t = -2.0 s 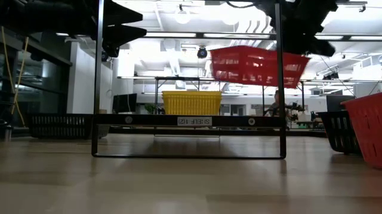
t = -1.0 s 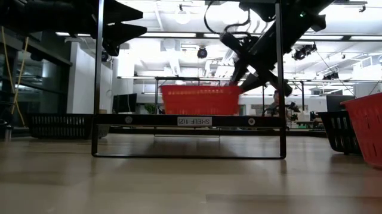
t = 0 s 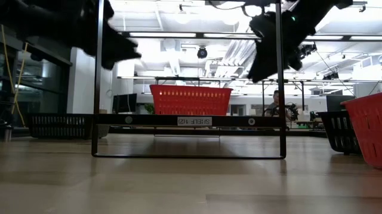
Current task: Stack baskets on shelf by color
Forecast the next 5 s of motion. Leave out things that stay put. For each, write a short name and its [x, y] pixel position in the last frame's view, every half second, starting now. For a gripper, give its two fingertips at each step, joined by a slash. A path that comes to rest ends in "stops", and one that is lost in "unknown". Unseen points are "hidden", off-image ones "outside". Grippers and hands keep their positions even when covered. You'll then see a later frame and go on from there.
red plastic basket: [374, 130] [374, 130] [374, 130] [374, 130] [374, 130] [374, 130] [374, 130] [375, 126] [377, 118] [377, 88] [377, 29]
robot's left gripper: [141, 55]/[138, 47] [140, 97]/[140, 97] [155, 108]/[155, 108] [155, 102]/[155, 102] [142, 45]/[142, 45] [135, 30]/[135, 30] stops
robot's right gripper: [249, 79]/[253, 82] [257, 97]/[257, 98] [249, 87]/[249, 87] [249, 87]/[249, 87] [248, 86]/[248, 86] [270, 9]/[270, 9] [318, 20]/[314, 30] outside/[363, 101] outside/[369, 126] outside outside

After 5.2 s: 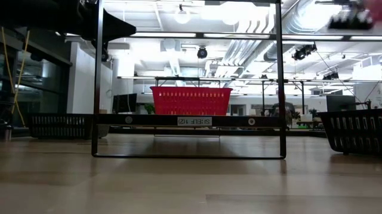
red plastic basket: [377, 6] [245, 2] [189, 46] [192, 62] [196, 78] [199, 92] [198, 92] [198, 93] [198, 97] stops
robot's right gripper: outside outside [217, 50]/[217, 50] [225, 65]/[225, 65] [227, 68]/[228, 68] [222, 63]/[230, 70] [224, 48]/[231, 55] [211, 61]/[211, 61] [199, 72]/[199, 72] [207, 70]/[207, 70] [252, 89]/[252, 89]

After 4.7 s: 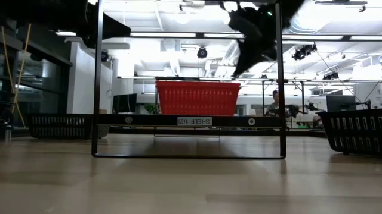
robot's left gripper: [129, 30]/[129, 30] [129, 30]/[129, 30] [129, 30]/[129, 30] [129, 30]/[129, 30] [126, 31]/[126, 30] [17, 62]/outside outside outside outside outside outside
robot's right gripper: [233, 76]/[233, 76] [247, 96]/[247, 96] [238, 98]/[238, 98] [233, 96]/[233, 96] [263, 82]/[263, 82] [260, 78]/[260, 78] [260, 78]/[260, 78] [260, 78]/[260, 78] [259, 78]/[259, 78] stops

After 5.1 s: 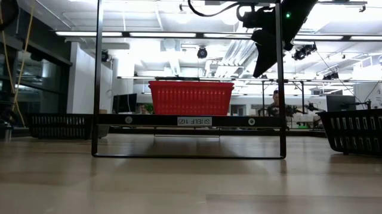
red plastic basket: hidden [2, 37] [67, 28] [150, 18] [182, 25] [184, 37] [191, 45] [191, 62] [194, 85] [193, 93] [193, 93]
robot's left gripper: outside outside [76, 18]/[76, 18] [125, 28]/[125, 28] [159, 33]/[159, 33] [156, 53]/[156, 53] [160, 62]/[160, 62] [158, 65]/[162, 62] [151, 32]/[157, 23] [134, 51]/[135, 49] [129, 86]/[129, 86]
robot's right gripper: [256, 76]/[256, 76] [255, 76]/[255, 76] [251, 75]/[251, 75] [251, 73]/[251, 73] [267, 74]/[267, 74] [290, 48]/[290, 48] [294, 34]/[294, 34] [294, 34]/[294, 34] [294, 34]/[294, 34] [288, 36]/[288, 36] [277, 98]/[277, 98]

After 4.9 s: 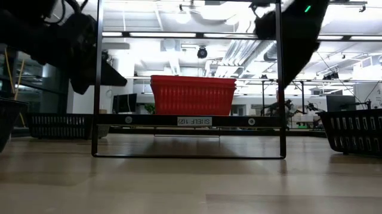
robot's left gripper: [128, 83]/[128, 83] [134, 105]/[134, 105] [154, 105]/[154, 105] [161, 106]/[161, 106] [162, 106]/[162, 106] [159, 103]/[159, 103] [140, 86]/[140, 86] [131, 58]/[131, 58] stops
robot's right gripper: [282, 88]/[282, 88] [234, 95]/[234, 95] [233, 96]/[233, 96] [232, 97]/[232, 97] [234, 99]/[234, 99] [240, 101]/[240, 101] [263, 100]/[263, 100] [296, 90]/[296, 90] [369, 84]/[369, 84] outside outside

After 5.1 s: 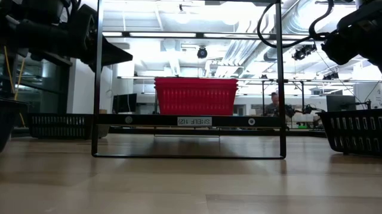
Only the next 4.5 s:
black plastic basket: [362, 132] [362, 132] [362, 132] [362, 132] [362, 132] [362, 132] [362, 132] [363, 132] [345, 115] [300, 74]
robot's left gripper: [132, 57]/[132, 57] [132, 57]/[132, 57] [132, 57]/[132, 57] [132, 57]/[132, 57] [132, 57]/[132, 57] [132, 57]/[132, 57] [132, 57]/[132, 57] [132, 57]/[132, 57] [133, 51]/[133, 51] [132, 44]/[132, 44]
robot's right gripper: outside outside outside outside outside outside outside outside outside [325, 68]/[326, 68]

